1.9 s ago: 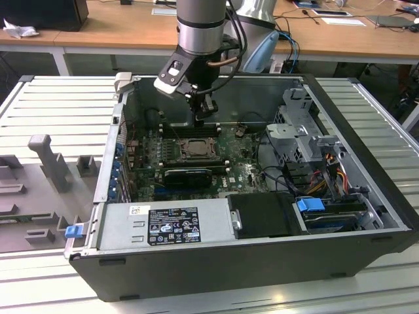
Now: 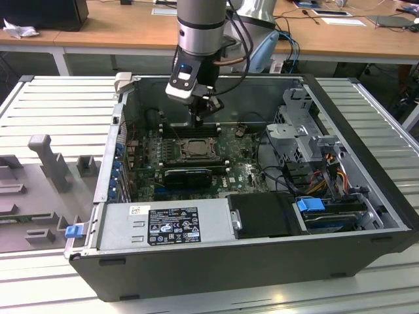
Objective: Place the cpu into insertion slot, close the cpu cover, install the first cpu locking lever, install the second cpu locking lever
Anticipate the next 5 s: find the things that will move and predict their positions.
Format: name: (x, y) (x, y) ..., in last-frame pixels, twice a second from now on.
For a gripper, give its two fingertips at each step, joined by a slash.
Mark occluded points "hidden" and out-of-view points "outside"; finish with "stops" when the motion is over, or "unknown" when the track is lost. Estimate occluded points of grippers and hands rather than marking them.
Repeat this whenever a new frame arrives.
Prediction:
gripper: (197, 127)/(197, 127) (196, 127)/(196, 127) (196, 128)/(196, 127) (196, 128)/(195, 128) (196, 128)/(195, 128) (196, 128)/(196, 128) (196, 128)/(196, 128) (196, 129)/(195, 129) (192, 129)/(192, 129) (189, 129)/(189, 129) (189, 130)/(189, 130)

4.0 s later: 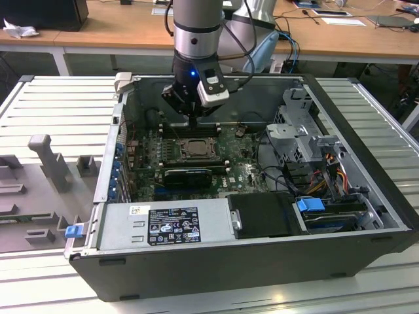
metal cpu locking lever: (174, 132) (174, 132) (174, 132) (174, 132) (174, 132) (174, 132) (174, 132) (174, 132) (176, 131) (181, 130) (189, 132)
gripper: (192, 129)/(192, 129) (189, 129)/(189, 129) (189, 130)/(189, 130) (181, 131)/(181, 131) (170, 131)/(170, 131) (163, 131)/(163, 131) (163, 129)/(162, 129) (162, 126)/(162, 126) (168, 124)/(167, 124) (178, 124)/(178, 124) (192, 125)/(192, 125)

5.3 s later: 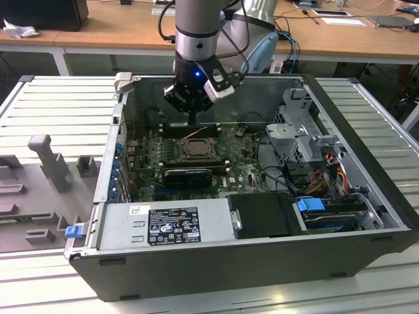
gripper: (192, 124)/(191, 124) (193, 127)/(193, 127) (196, 128)/(196, 128) (198, 129)/(197, 129) (199, 131)/(199, 132) (201, 133)/(201, 133) (202, 135)/(202, 135) stops

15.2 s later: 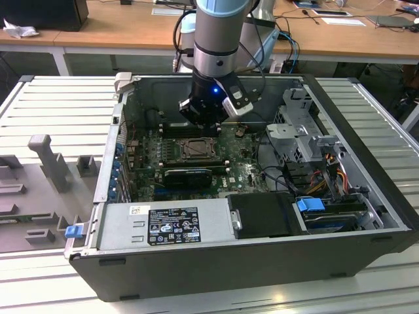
gripper: (205, 136)/(205, 136) (206, 137)/(205, 137) (206, 137)/(206, 137) (206, 139)/(206, 139) (206, 140)/(206, 140) (206, 143)/(206, 143) (206, 148)/(205, 148) (205, 150)/(205, 150) (202, 151)/(202, 151) (195, 152)/(195, 152) (192, 154)/(192, 154)

